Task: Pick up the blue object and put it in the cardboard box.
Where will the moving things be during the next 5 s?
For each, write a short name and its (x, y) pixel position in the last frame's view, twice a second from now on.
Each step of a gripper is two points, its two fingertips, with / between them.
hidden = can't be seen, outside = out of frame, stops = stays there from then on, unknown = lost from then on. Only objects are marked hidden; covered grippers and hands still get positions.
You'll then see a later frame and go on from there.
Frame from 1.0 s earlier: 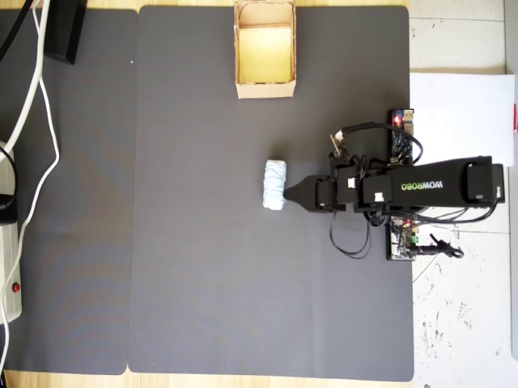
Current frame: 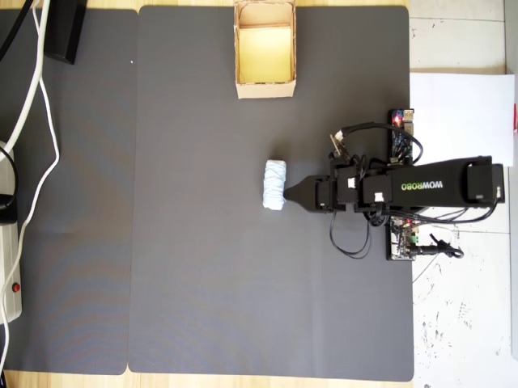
black robot gripper: (284, 194)/(287, 194) (284, 194)/(287, 194) (284, 194)/(287, 194) (284, 194)/(287, 194) (284, 190)/(287, 190) (283, 183)/(293, 184) (281, 180)/(302, 183) (276, 180)/(301, 183) (271, 181)/(299, 183) (264, 183)/(290, 185) (264, 180)/(286, 182)

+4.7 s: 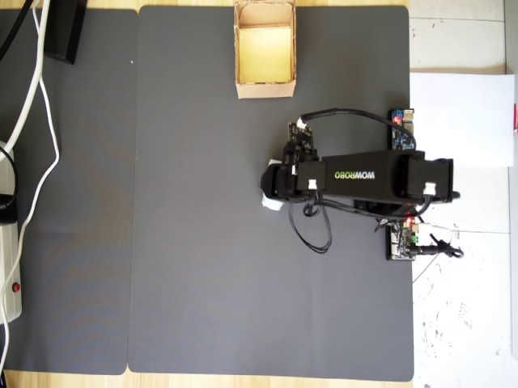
light blue yarn spool: (274, 184) (278, 179) (281, 173) (279, 143) (272, 97) (270, 49) (270, 47) (257, 38) stops
black robot gripper: (261, 183)/(286, 185) (266, 177)/(286, 179) (270, 171)/(286, 174) (269, 138)/(282, 145) (265, 87)/(275, 100) (264, 34)/(273, 55) (267, 31)/(276, 58) (265, 43)/(272, 74) (256, 106)/(266, 126) (267, 171)/(278, 179) (282, 191)/(291, 192)

